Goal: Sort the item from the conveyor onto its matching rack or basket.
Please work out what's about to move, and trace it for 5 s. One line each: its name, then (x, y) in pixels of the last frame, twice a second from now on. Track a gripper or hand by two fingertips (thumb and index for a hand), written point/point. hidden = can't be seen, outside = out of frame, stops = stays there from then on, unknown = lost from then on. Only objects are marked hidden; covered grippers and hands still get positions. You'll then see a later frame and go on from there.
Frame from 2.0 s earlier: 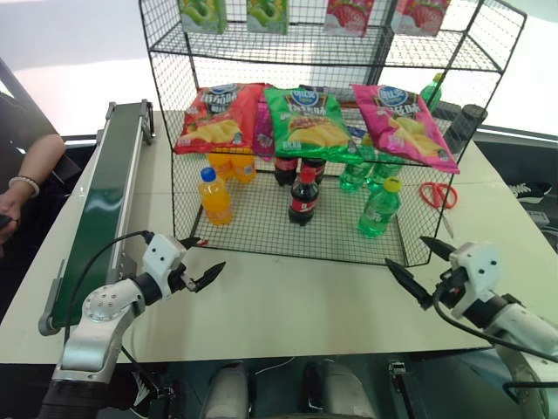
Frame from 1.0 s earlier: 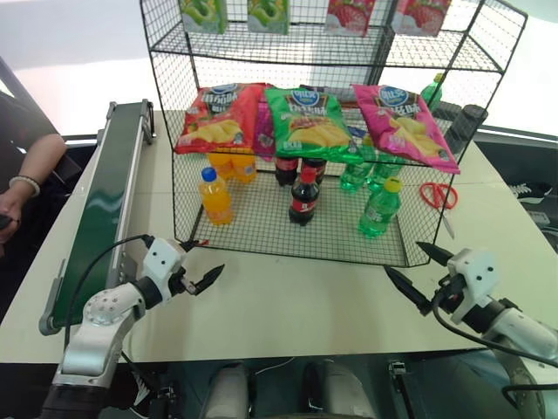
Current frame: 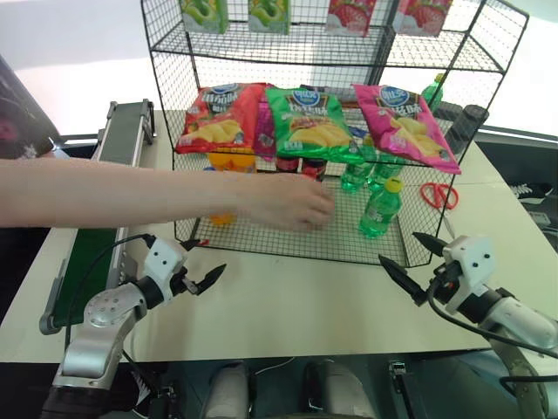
green soda bottle with yellow cap: (379, 208) (379, 208) (332, 215) (52, 84) (74, 79) (114, 90) (113, 98) (109, 109) (104, 120) (98, 134) (93, 149)
left gripper: (201, 240)/(227, 264) (201, 240)/(226, 264) (201, 238)/(227, 262) (201, 237)/(227, 262) (200, 235)/(226, 259) (191, 229)/(220, 251) (147, 223)/(182, 234) (57, 229)/(102, 222) (57, 235)/(102, 228) (57, 238)/(101, 229) (56, 241)/(100, 231)
right gripper: (378, 254)/(412, 232) (376, 255)/(410, 232) (378, 256)/(411, 232) (375, 255)/(407, 232) (373, 253)/(406, 230) (373, 253)/(405, 231) (357, 254)/(387, 228) (312, 266)/(336, 235) (295, 277)/(316, 243) (290, 281)/(311, 246) (286, 284)/(306, 249)
hand on the left: outside outside outside (10, 218)/(21, 244) (2, 211)/(9, 243) (3, 214)/(10, 244) (10, 205)/(13, 232) (5, 207)/(9, 232) (2, 221)/(2, 240) stops
hand on the right: (323, 188)/(334, 198) (390, 184)/(407, 177) (338, 181)/(358, 184) (7, 24)/(33, 10) (56, 56)/(70, 51) (79, 71)/(91, 73) (3, 111)/(9, 127) outside outside outside outside

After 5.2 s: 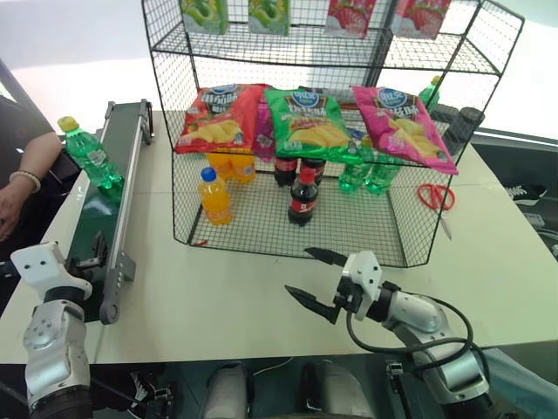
green soda bottle with yellow cap: (91, 155) (84, 172) (78, 189) (71, 211) (67, 221) (135, 222) (254, 224) (287, 218) (320, 212) (351, 209) (367, 207)
left gripper: (56, 242)/(99, 231) (54, 242)/(99, 233) (52, 242)/(99, 235) (56, 240)/(101, 233) (55, 238)/(100, 231) (122, 232)/(163, 235) (240, 227)/(271, 247) (248, 229)/(274, 254) (256, 231)/(278, 262) (254, 229)/(275, 260) (261, 226)/(283, 258)
right gripper: (284, 285)/(304, 250) (283, 283)/(302, 248) (282, 282)/(302, 247) (281, 284)/(300, 249) (281, 283)/(299, 248) (282, 268)/(302, 232) (278, 244)/(303, 209) (292, 233)/(321, 207) (306, 222)/(340, 206) (331, 213)/(366, 205) (346, 205)/(382, 206)

